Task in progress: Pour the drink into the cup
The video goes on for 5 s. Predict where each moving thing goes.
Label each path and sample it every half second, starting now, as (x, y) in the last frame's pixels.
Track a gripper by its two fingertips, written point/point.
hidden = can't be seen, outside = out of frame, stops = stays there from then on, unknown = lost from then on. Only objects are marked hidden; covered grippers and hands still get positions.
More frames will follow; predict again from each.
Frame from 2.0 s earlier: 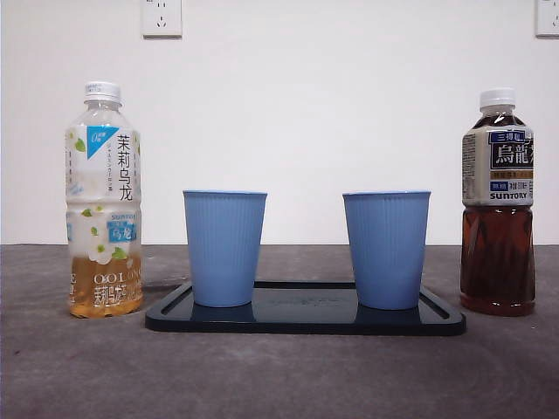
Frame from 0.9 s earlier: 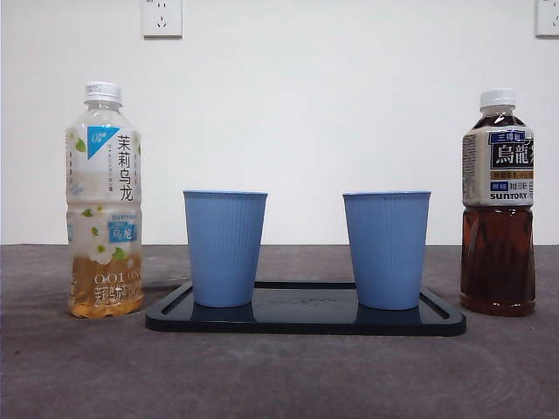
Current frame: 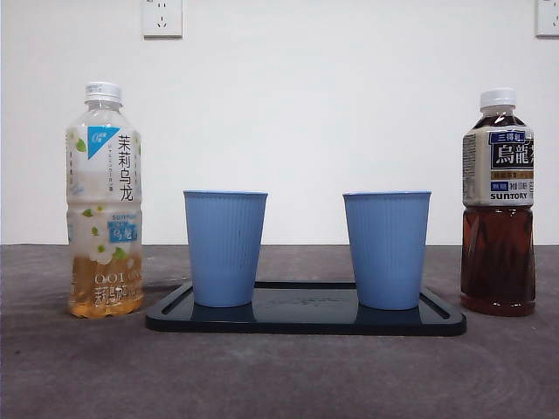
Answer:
dark oolong tea bottle: (498, 205) (498, 205) (498, 205) (498, 205) (498, 205) (498, 205) (498, 205) (501, 201) (517, 170) (521, 113) (512, 132)
right gripper: outside outside outside outside (489, 126)/(557, 147) (459, 155)/(538, 172) (450, 183)/(525, 195) (454, 196)/(511, 202) (473, 175)/(526, 168) (496, 140)/(532, 116) (508, 178)/(518, 136)

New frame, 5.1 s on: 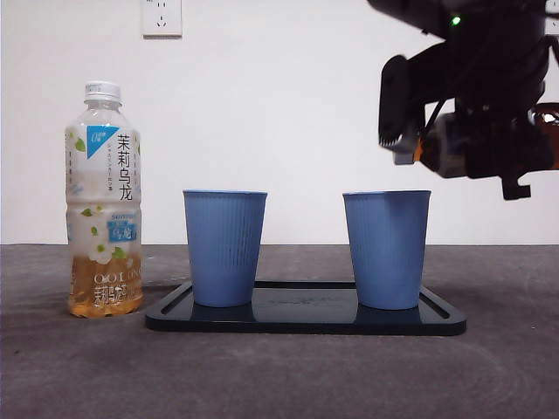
dark oolong tea bottle: (509, 141) (504, 131) (501, 126) (511, 124) (534, 138) (524, 185) (503, 206) stops
right gripper: (510, 190)/(514, 144) (511, 187)/(507, 138) (503, 182)/(502, 134) (493, 166)/(513, 129) (495, 148)/(544, 138) (482, 185)/(537, 186) (461, 200)/(518, 203) (456, 184)/(524, 190) (469, 118)/(539, 127) (498, 66)/(557, 80) outside

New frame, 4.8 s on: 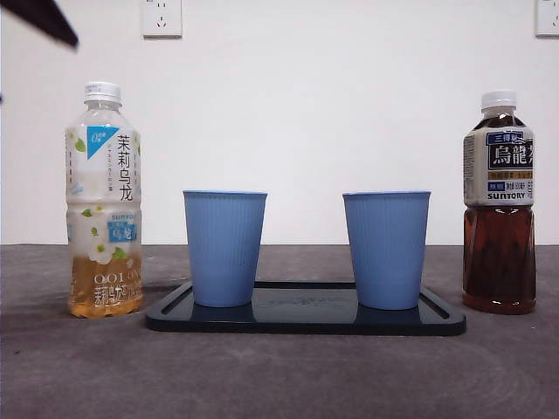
light jasmine tea bottle: (104, 203) (104, 203) (104, 203) (104, 203) (103, 203) (99, 200) (82, 149) (66, 111) (75, 115) (90, 133) (86, 126)
left gripper: (76, 44)/(1, 100) (94, 127)/(11, 164) (130, 163)/(51, 191) (153, 185)/(76, 202) (151, 194)/(92, 204) (142, 192)/(87, 201) (127, 146)/(72, 148) (109, 120)/(59, 108) (109, 140)/(76, 112) (106, 169)/(98, 131) (98, 165)/(93, 128)

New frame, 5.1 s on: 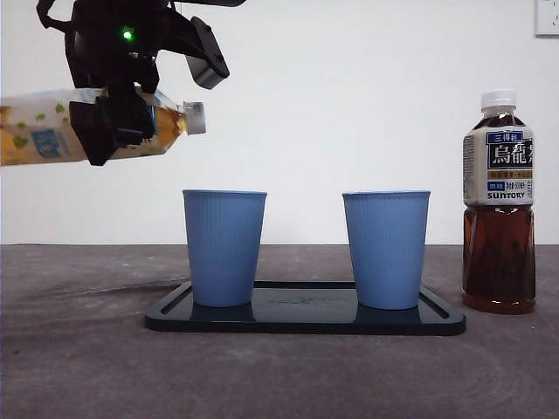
light jasmine tea bottle: (86, 125) (90, 130) (89, 138) (91, 141) (93, 140) (85, 119) (87, 86) (71, 106) (80, 150) (93, 168) (107, 199)
left gripper: (97, 164)/(93, 127) (101, 170)/(98, 131) (96, 178)/(98, 141) (95, 181)/(99, 144) (97, 180)/(101, 143) (94, 159)/(88, 123) (121, 109)/(76, 83) (115, 113)/(58, 99) (123, 153)/(65, 154) (134, 167)/(80, 172) (147, 195)/(95, 200)

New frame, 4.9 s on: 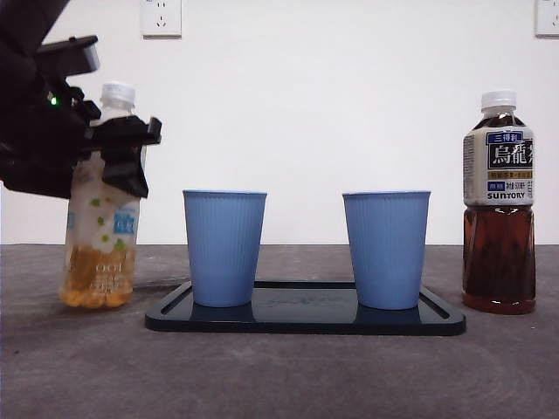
left gripper: (146, 195)/(94, 200) (149, 198)/(99, 203) (156, 183)/(88, 189) (141, 131)/(69, 143) (67, 44)/(25, 60) outside outside outside outside outside outside

